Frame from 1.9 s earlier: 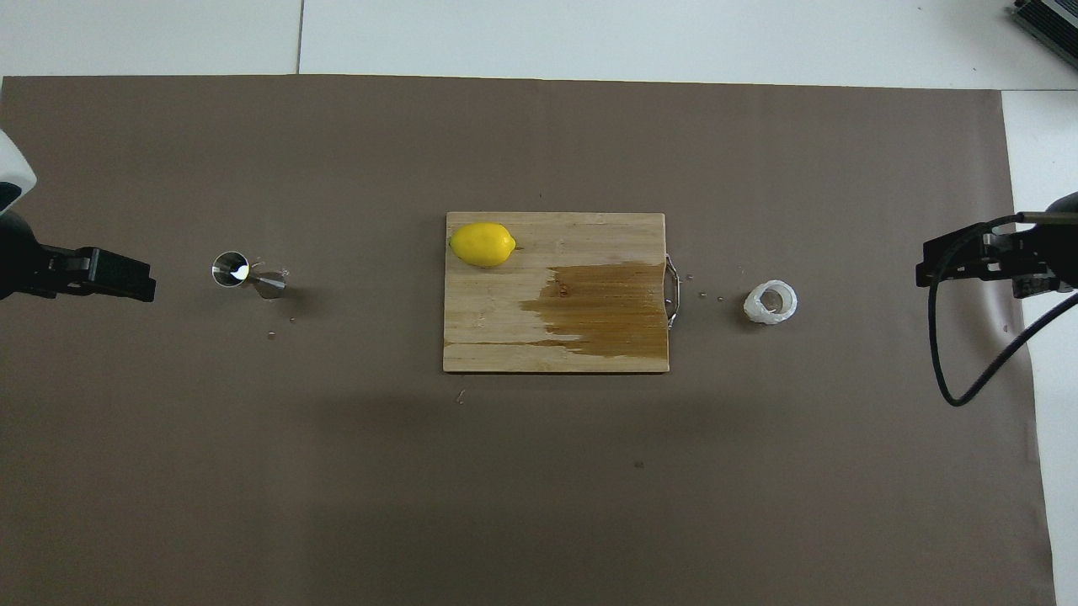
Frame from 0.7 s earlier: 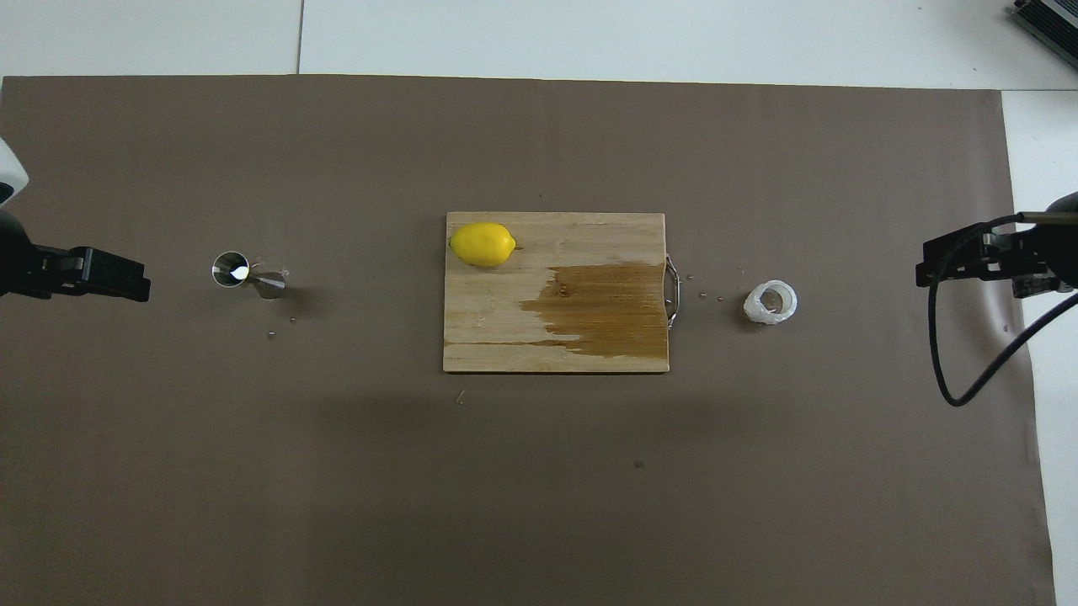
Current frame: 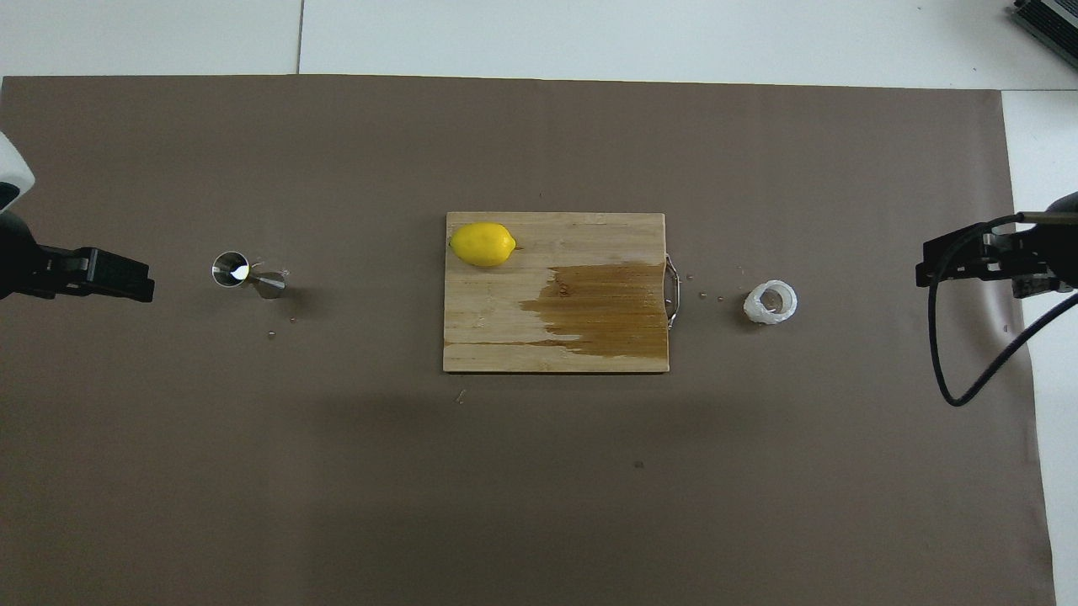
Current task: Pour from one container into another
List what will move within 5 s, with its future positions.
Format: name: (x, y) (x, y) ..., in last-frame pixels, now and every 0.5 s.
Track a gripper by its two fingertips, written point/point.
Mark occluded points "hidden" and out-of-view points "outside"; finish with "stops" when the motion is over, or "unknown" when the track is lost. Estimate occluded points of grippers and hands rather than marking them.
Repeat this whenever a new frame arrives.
robot's left gripper: (142, 289)/(49, 287) (157, 302)/(68, 301) (188, 314)/(114, 327) (217, 308)/(165, 355) (235, 275)/(196, 333) (237, 260)/(206, 321) (238, 236)/(214, 300) (239, 234)/(217, 297) (240, 246)/(217, 308) (247, 259)/(228, 310) (247, 262)/(229, 308)

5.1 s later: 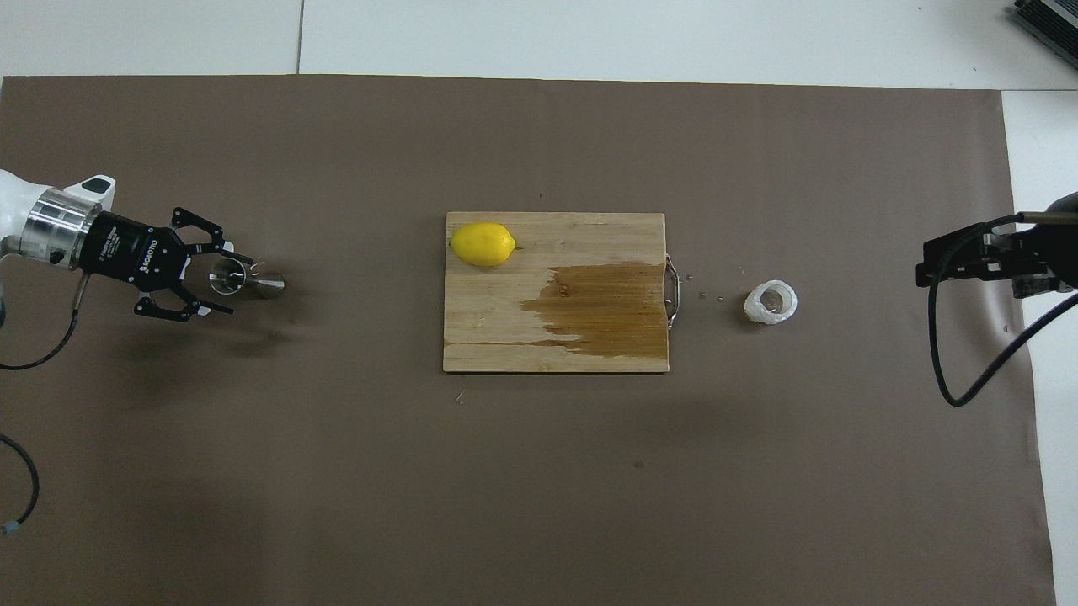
steel jigger: (244, 279) (245, 279) (247, 279) (254, 274) (274, 261) (353, 248) (440, 240) (528, 234) (593, 252) (613, 272) (614, 283)
robot's left gripper: (247, 262)/(229, 308) (248, 269)/(236, 302) (249, 269)/(237, 301) (258, 264)/(246, 296) (282, 247)/(270, 280) (360, 230)/(349, 266) (454, 223)/(447, 259) (542, 212)/(543, 248) (602, 230)/(612, 263) (620, 252)/(633, 283) (621, 263)/(634, 294)

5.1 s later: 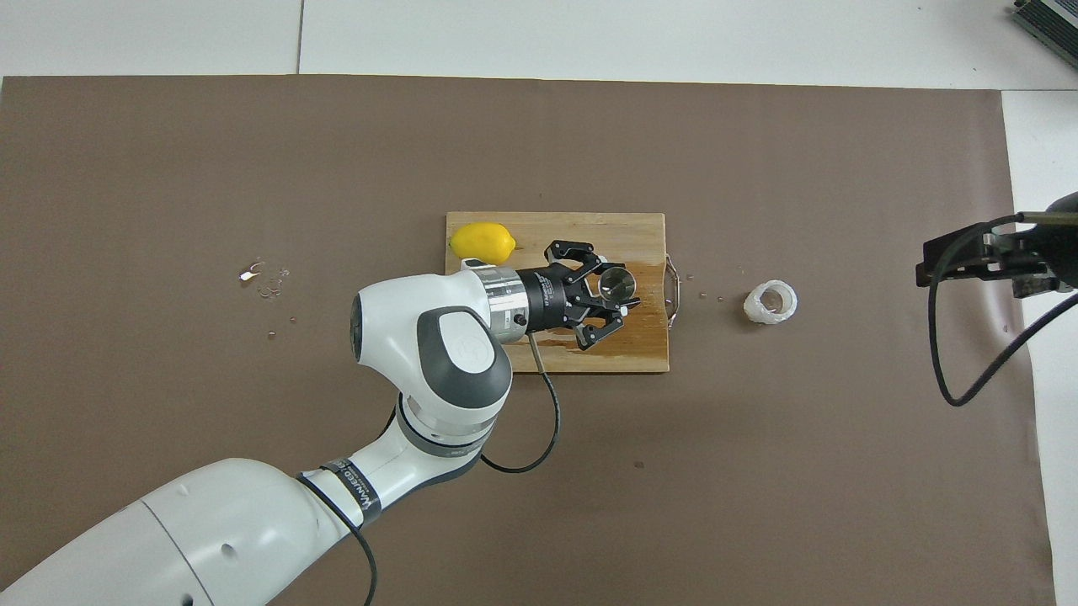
robot's left gripper: (621, 265)/(634, 295) (620, 267)/(633, 297) (618, 268)/(632, 298) (607, 253)/(631, 312) (636, 255)/(654, 321) (628, 227)/(633, 306) (567, 247)/(531, 316) (497, 273)/(429, 314) (342, 268)/(257, 278) (192, 256)/(105, 253) (163, 276)/(75, 270)
robot's right gripper: (1015, 286)/(924, 276) (1015, 286)/(924, 276) (1015, 286)/(924, 276) (1015, 287)/(924, 277) (1030, 287)/(942, 296) (1050, 265)/(994, 314) (905, 261)/(893, 324) (803, 252)/(802, 311) (768, 268)/(772, 324) (757, 272)/(760, 327) (751, 285)/(752, 315)

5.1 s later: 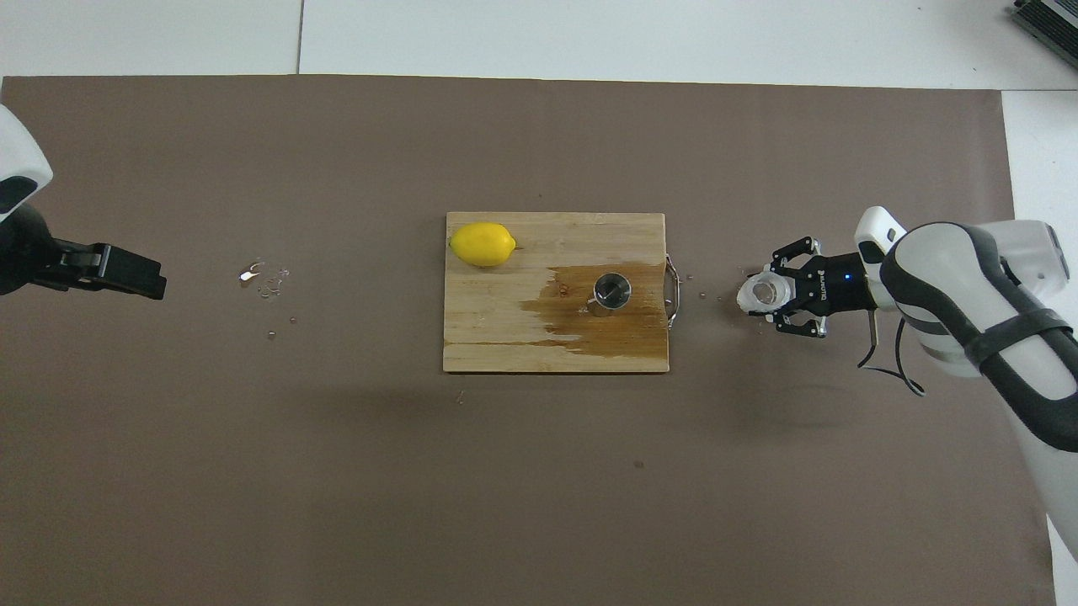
small translucent white cup: (763, 295) (732, 286) (676, 290) (645, 301) (648, 297) hidden hidden hidden hidden hidden hidden
robot's left gripper: (154, 286)/(64, 279) (139, 289)/(45, 281) (136, 292)/(42, 284) (135, 292)/(41, 284) (126, 290)/(31, 284) (132, 287)/(37, 285) (124, 283)/(28, 282) (125, 265)/(30, 264) stops
robot's right gripper: (748, 280)/(750, 310) (730, 273)/(727, 306) (681, 279)/(675, 313) (656, 288)/(649, 323) (662, 280)/(655, 317) (661, 275)/(656, 311) (666, 277)/(662, 314) (670, 278)/(667, 314) (666, 270)/(663, 307) stops

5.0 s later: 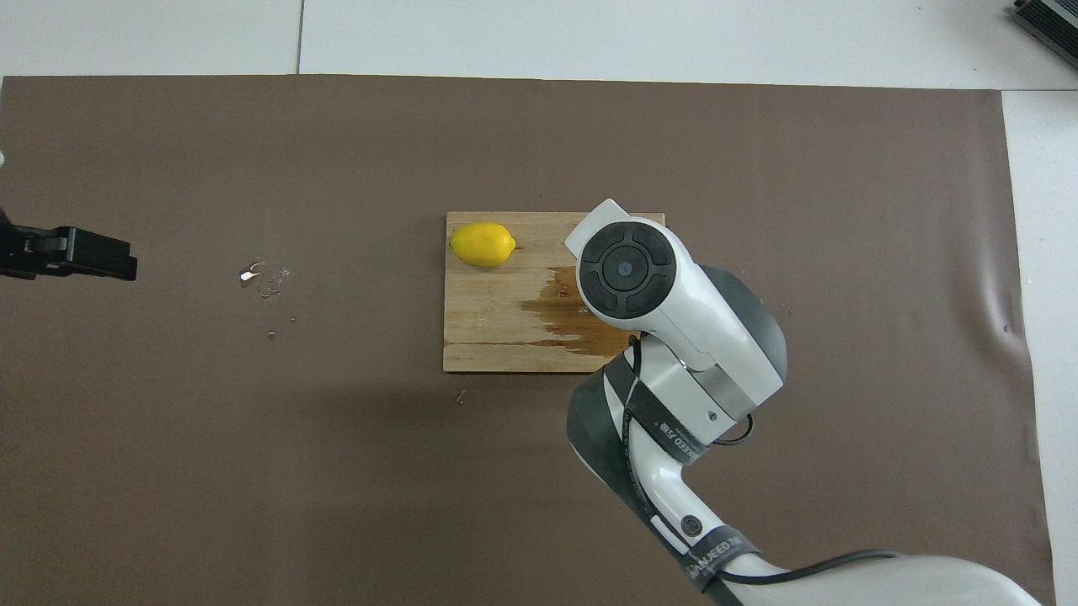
small translucent white cup: hidden (645, 284) (654, 274) (708, 283) (773, 299) stops
robot's right gripper: (661, 271)/(659, 307) (657, 269)/(654, 305) (659, 259)/(657, 296) (714, 247)/(719, 283) (765, 279)/(770, 311) (764, 296)/(770, 327) (763, 285)/(768, 316) (770, 269)/(777, 328) (827, 288)/(817, 349) (836, 316)/(786, 353) (922, 325)/(839, 323)

